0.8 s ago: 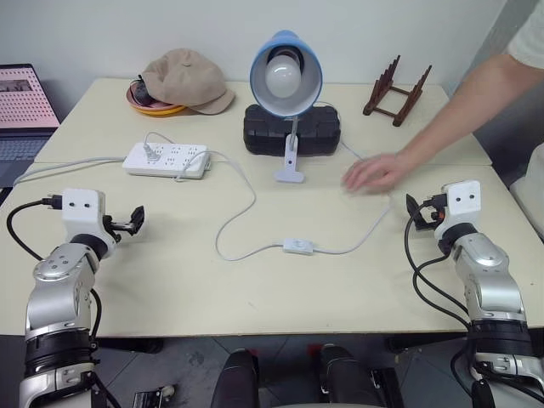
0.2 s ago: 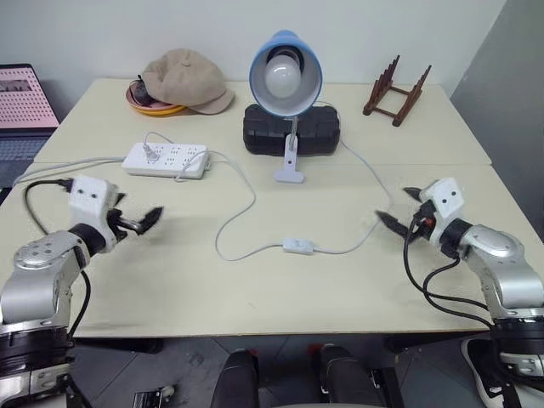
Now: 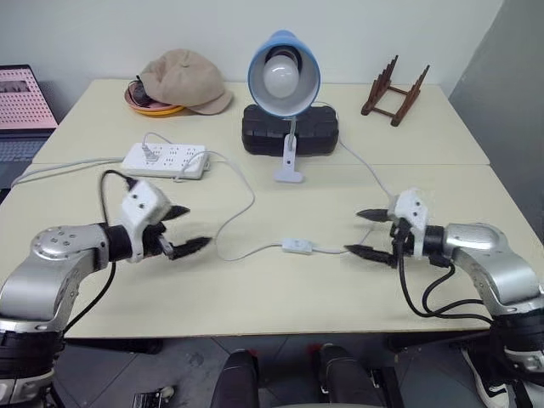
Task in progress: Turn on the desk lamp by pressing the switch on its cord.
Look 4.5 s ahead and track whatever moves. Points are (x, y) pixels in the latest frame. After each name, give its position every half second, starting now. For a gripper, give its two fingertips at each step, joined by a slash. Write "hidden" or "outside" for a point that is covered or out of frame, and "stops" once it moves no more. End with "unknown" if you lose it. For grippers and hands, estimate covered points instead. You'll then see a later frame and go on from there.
white inline cord switch: (298, 247) (298, 247) (298, 248) (291, 220) (286, 209) (288, 216) (286, 214) (286, 213) (292, 210) (293, 222)
left gripper: (212, 238)/(190, 210) (243, 275)/(238, 235) (243, 275)/(238, 235) (269, 250)/(263, 237) (290, 218)/(283, 225) (294, 206)/(285, 216) (287, 212)/(284, 216) (287, 211)/(284, 215) (252, 238)/(236, 235) (232, 236)/(210, 202)
right gripper: (343, 247)/(355, 213) (302, 268)/(308, 233) (302, 260)/(305, 239) (294, 230)/(299, 215) (287, 220)/(294, 204) (288, 228)/(295, 211) (287, 227)/(294, 210) (286, 226)/(294, 209) (293, 221)/(300, 207) (299, 238)/(304, 218)

